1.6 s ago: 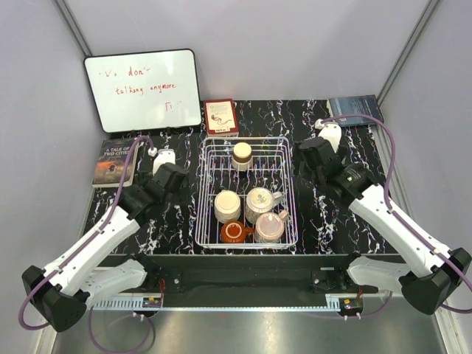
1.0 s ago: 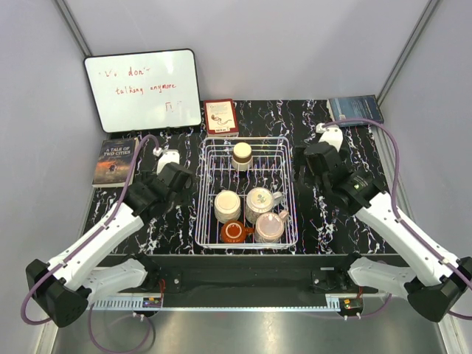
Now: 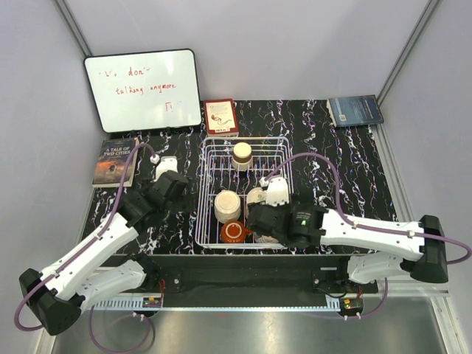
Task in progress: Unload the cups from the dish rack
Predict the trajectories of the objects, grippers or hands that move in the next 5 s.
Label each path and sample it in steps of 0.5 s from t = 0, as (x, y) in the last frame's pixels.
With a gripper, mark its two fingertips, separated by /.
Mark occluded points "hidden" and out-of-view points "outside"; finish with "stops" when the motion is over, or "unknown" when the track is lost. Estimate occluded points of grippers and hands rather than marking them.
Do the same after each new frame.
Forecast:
pink iridescent mug: (271, 227) hidden hidden hidden (262, 229) (258, 225) (259, 206) (265, 172) (251, 152) (247, 150) (245, 152)
robot's left gripper: (161, 201)/(189, 200) (162, 203)/(189, 202) (163, 203)/(190, 203) (164, 204)/(192, 204) (165, 204)/(192, 204) (166, 204)/(193, 203) (167, 199)/(195, 198) (173, 182)/(199, 177) (196, 174)/(215, 170) (216, 161)/(229, 159) (232, 153)/(242, 154)
robot's right gripper: (259, 223)/(286, 217) (256, 226)/(283, 220) (255, 226)/(282, 221) (255, 228)/(281, 224) (255, 229)/(280, 224) (244, 223)/(270, 218) (243, 191)/(273, 186) (271, 169)/(296, 173) (259, 142)/(272, 150) (255, 140)/(259, 149) (254, 142)/(256, 150)

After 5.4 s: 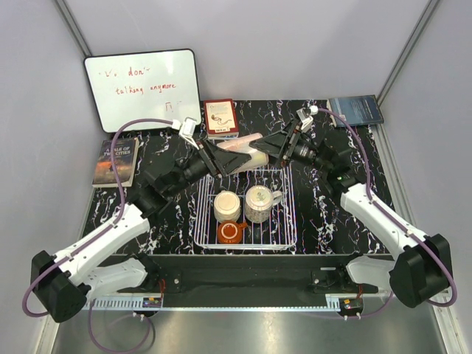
pink iridescent mug: (243, 153) (244, 151) (244, 154) (242, 153) (225, 165) (186, 157) (172, 153) (171, 152) (170, 150) (168, 148) hidden
robot's left gripper: (245, 154)/(250, 155) (248, 153)/(250, 153) (246, 160)/(248, 161) (239, 156)/(242, 157) (221, 169)/(222, 169) (189, 144)/(190, 144) (182, 139)/(183, 139) (180, 141)/(181, 141) (173, 139)/(183, 137) (153, 114)/(180, 105) (167, 156)/(197, 152)
robot's right gripper: (251, 144)/(253, 153) (252, 140)/(254, 151) (250, 148)/(254, 157) (257, 137)/(272, 143) (272, 136)/(292, 141) (273, 139)/(295, 143) (274, 145)/(298, 149) (274, 147)/(298, 151) (272, 149)/(296, 153) (274, 154)/(300, 157) (276, 168)/(304, 168)

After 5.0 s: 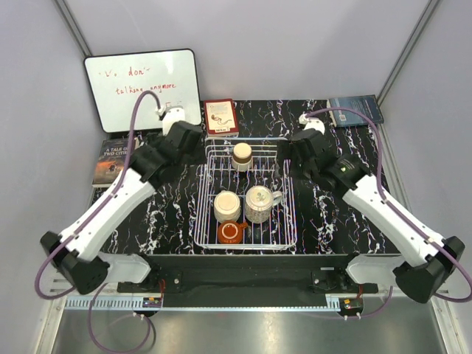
robot's left gripper: (167, 157)/(197, 152) (171, 174)/(200, 171) (171, 177)/(201, 174) (174, 178)/(203, 176) (175, 180)/(204, 178) (182, 183)/(211, 182) (183, 186)/(212, 186) (183, 189)/(212, 188) stops
robot's right gripper: (276, 168)/(304, 168) (251, 198)/(278, 195) (256, 198)/(283, 195) (250, 200)/(277, 196) (254, 199)/(280, 192) (276, 192)/(303, 184) (252, 199)/(277, 190) (248, 201)/(272, 191) (244, 202)/(266, 191) (240, 199)/(261, 189) (243, 202)/(263, 194)

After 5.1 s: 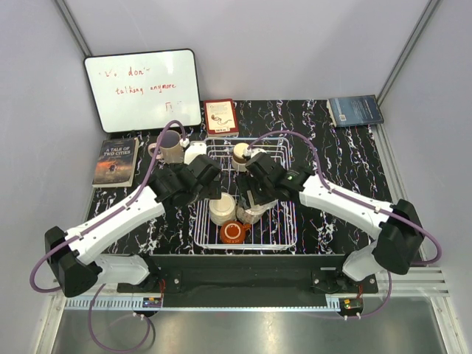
white floral mug with orange interior: (254, 206) (265, 205) (270, 185) (260, 187) (250, 174) (246, 168) (246, 169) (246, 168) (247, 166) stops
robot's left gripper: (186, 189)/(214, 189) (188, 188)/(216, 187) (194, 186)/(221, 182) (197, 181)/(219, 174) (201, 171)/(216, 163) (220, 166)/(227, 163) (229, 162)/(232, 161) (236, 163)/(237, 163) stops
robot's right gripper: (244, 203)/(265, 196) (253, 200)/(276, 193) (262, 174)/(285, 173) (257, 178)/(276, 180) (263, 163)/(269, 173) (263, 158)/(264, 167) (262, 158)/(264, 167) (262, 158)/(263, 166) (263, 157)/(263, 165) (264, 158)/(265, 163) (265, 157)/(266, 162)

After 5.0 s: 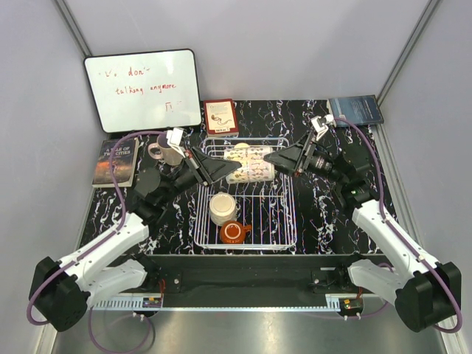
white floral mug with orange interior: (249, 164) (251, 170) (237, 173) (206, 157) (184, 167) (173, 174) (171, 172) (170, 170) stops
robot's left gripper: (240, 163)/(240, 163) (241, 166)/(241, 166) (233, 172)/(234, 172) (203, 148)/(205, 148) (182, 165)/(184, 165) (185, 167)/(186, 167) (181, 162)/(183, 162) (181, 163)/(183, 162) (178, 164)/(185, 163) (158, 149)/(176, 145) (175, 157)/(203, 153)
robot's right gripper: (265, 157)/(265, 163) (264, 161)/(268, 167) (279, 147)/(291, 149) (285, 151)/(303, 155) (282, 159)/(302, 161) (281, 163)/(301, 164) (279, 165)/(300, 166) (277, 168)/(299, 168) (277, 168)/(298, 169) (275, 166)/(297, 167) (252, 186)/(275, 181)

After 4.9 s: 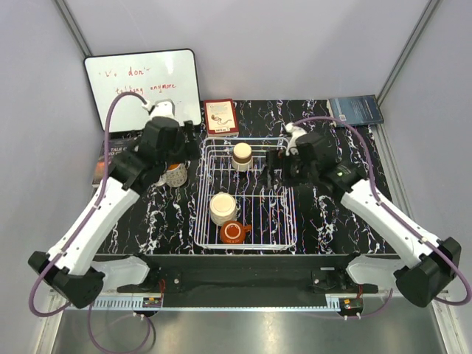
cream mug with dark handle: (223, 209) (223, 209) (223, 209) (223, 209) (225, 208) (226, 208) (237, 193) (241, 186) (250, 179) (255, 179) (256, 178)
robot's left gripper: (170, 150)/(196, 145) (183, 172)/(212, 171) (198, 203)/(225, 207) (209, 206)/(235, 211) (213, 207)/(237, 212) (214, 207)/(237, 212) (222, 189)/(246, 194) (226, 190)/(245, 191) (240, 183)/(247, 182) (251, 183)/(252, 182) (253, 183)/(252, 181)
robot's right gripper: (259, 181)/(281, 177) (241, 191)/(265, 184) (247, 181)/(273, 177) (249, 184)/(275, 180) (251, 184)/(277, 180) (252, 184)/(278, 179) (259, 177)/(286, 174) (271, 165)/(296, 168) (264, 172)/(283, 175) (257, 170)/(271, 170) (252, 173)/(261, 173)

